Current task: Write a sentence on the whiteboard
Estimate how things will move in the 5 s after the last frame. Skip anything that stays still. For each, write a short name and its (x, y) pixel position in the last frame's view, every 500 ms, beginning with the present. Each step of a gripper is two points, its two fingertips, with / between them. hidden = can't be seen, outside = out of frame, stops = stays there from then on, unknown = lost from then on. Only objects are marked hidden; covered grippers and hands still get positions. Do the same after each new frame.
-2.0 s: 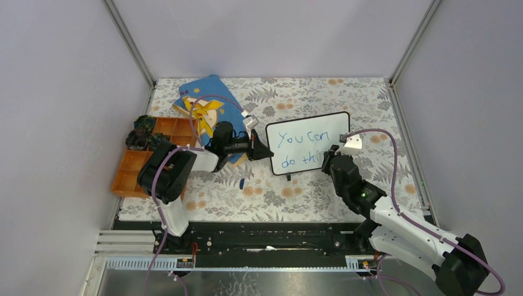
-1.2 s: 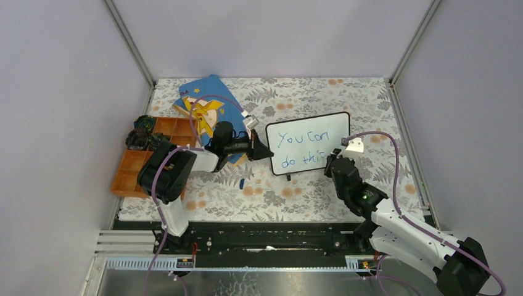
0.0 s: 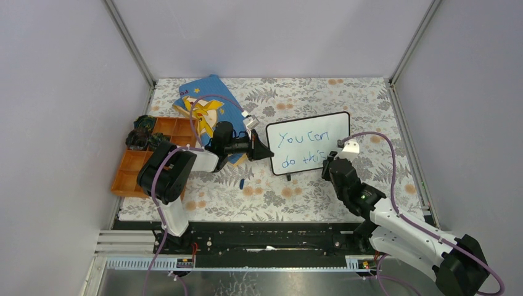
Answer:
white marker pen: (331, 159) (335, 162) (346, 164) (343, 166) (341, 166) (339, 166) (339, 166) (339, 165) (340, 164) (342, 156) (339, 154)
robot's right gripper: (325, 161)/(327, 161) (328, 163)/(330, 163) (342, 159)/(344, 160) (340, 164)/(342, 165) (337, 164)/(339, 164) (338, 163)/(340, 164) (338, 161)/(340, 161) (338, 161)/(340, 161) (339, 162)/(341, 162) (340, 152)/(342, 152) (333, 150)/(335, 150)

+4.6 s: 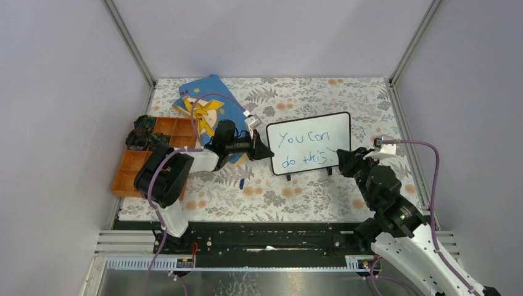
white marker pen: (342, 154) (339, 155) (336, 155) (331, 157) (317, 155) (306, 161) (302, 162) (304, 158) (310, 157) (312, 155) (314, 155)
robot's left gripper: (274, 152)/(274, 152) (272, 154)/(273, 155) (266, 154)/(272, 160) (239, 138)/(256, 141) (203, 142)/(221, 133) (218, 152)/(237, 151) (232, 168)/(248, 171) (236, 182)/(247, 183) (237, 180)/(246, 181) stops
robot's right gripper: (339, 150)/(341, 150) (333, 151)/(335, 151) (332, 152)/(334, 152) (330, 154)/(332, 153) (314, 150)/(315, 150) (302, 158)/(303, 157) (297, 161)/(298, 160) (302, 155)/(304, 155) (309, 156)/(311, 155) (309, 150)/(311, 150) (312, 152)/(314, 152)

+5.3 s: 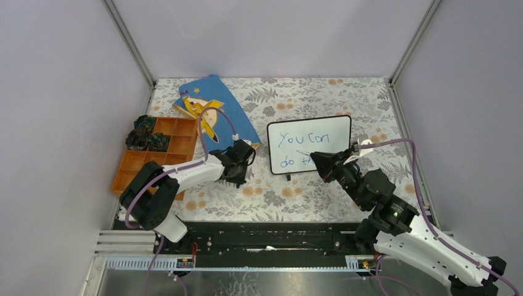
robot's left gripper: (240, 182)/(242, 182) (245, 180)/(245, 180) (240, 183)/(252, 182) (222, 170)/(243, 168) (229, 164)/(249, 167) (232, 177)/(252, 179) (234, 184)/(249, 185) (238, 183)/(248, 184) (241, 183)/(249, 183) stops

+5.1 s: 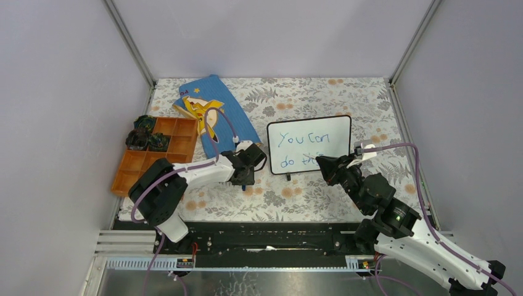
white marker pen: (320, 159) (320, 159) (321, 159) (321, 160) (322, 160) (322, 160) (315, 141) (301, 119) (297, 112) (291, 128) (266, 134)
blue marker cap: (244, 186) (244, 186) (244, 186) (244, 186) (243, 186) (241, 184) (239, 152) (236, 125) (233, 108) (230, 108) (226, 104)
robot's left gripper: (243, 183)/(249, 183) (242, 184)/(248, 184) (242, 184)/(248, 184) (243, 185)/(247, 185) (245, 185)/(246, 185) (242, 183)/(243, 183) (240, 142)/(241, 142) (236, 113)/(237, 113) (233, 103)/(233, 103) (234, 108)/(234, 108) (221, 95)/(221, 95)
robot's right gripper: (317, 157)/(319, 156) (317, 157)/(319, 156) (317, 157)/(319, 156) (319, 157)/(321, 156) (319, 157)/(321, 157) (319, 157)/(321, 157) (311, 138)/(313, 137) (292, 99)/(294, 98) (292, 112)/(294, 111) (297, 121)/(298, 120) (266, 128)/(269, 126)

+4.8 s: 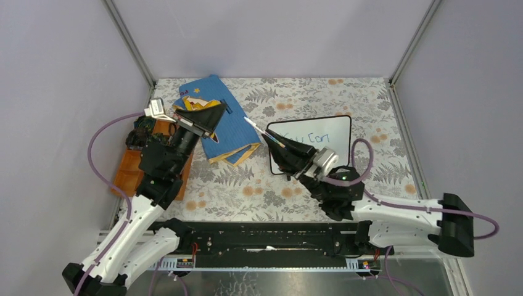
white marker pen: (266, 134) (267, 133) (262, 133) (246, 135) (248, 129) (247, 128) (246, 128) (245, 127) stops
blue marker cap: (226, 106) (225, 99) (224, 95) (221, 96) (221, 96) (221, 97) (223, 98) stops
robot's left gripper: (227, 104)/(227, 104) (224, 92)/(223, 92) (224, 91)/(224, 91) (221, 92)/(221, 92) (221, 94)/(221, 93) (222, 95)/(221, 94) (222, 95)/(222, 95) (223, 96)/(223, 95) (224, 96)/(224, 96) stops
robot's right gripper: (265, 131)/(267, 129) (274, 125)/(277, 123) (251, 139)/(253, 137) (243, 135)/(245, 133) (245, 129)/(248, 127) (244, 128)/(247, 126) (243, 129)/(246, 127) stops

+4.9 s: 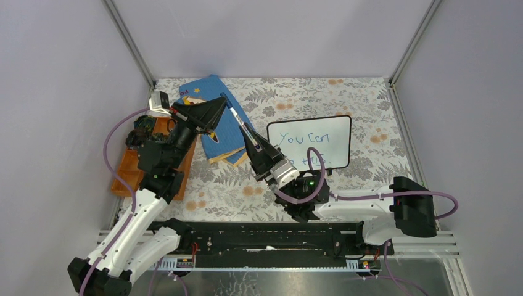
white marker pen: (243, 125) (237, 123) (236, 122) (243, 119) (250, 115) (254, 114) (256, 115) (257, 114) (261, 114) (261, 118) (261, 120)
blue marker cap: (226, 101) (225, 98) (226, 97) (229, 96) (235, 94) (239, 94) (240, 95) (243, 93) (246, 94) (245, 98) (244, 101)
robot's left gripper: (227, 98)/(226, 97) (226, 97)/(226, 96) (228, 96)/(228, 96) (230, 95)/(229, 95) (236, 92)/(236, 92) (240, 92)/(240, 92) (241, 94)/(241, 94) (248, 100)/(247, 100) (249, 101)/(246, 99) (247, 97)/(245, 96) (246, 96)/(245, 95)
robot's right gripper: (241, 125)/(244, 124) (235, 124)/(238, 122) (234, 124)/(237, 122) (241, 120)/(244, 118) (250, 113)/(253, 112) (252, 111)/(255, 110) (255, 113)/(257, 112) (257, 111)/(260, 110) (261, 112)/(263, 111) (262, 117)/(264, 115) (260, 118)/(262, 117)

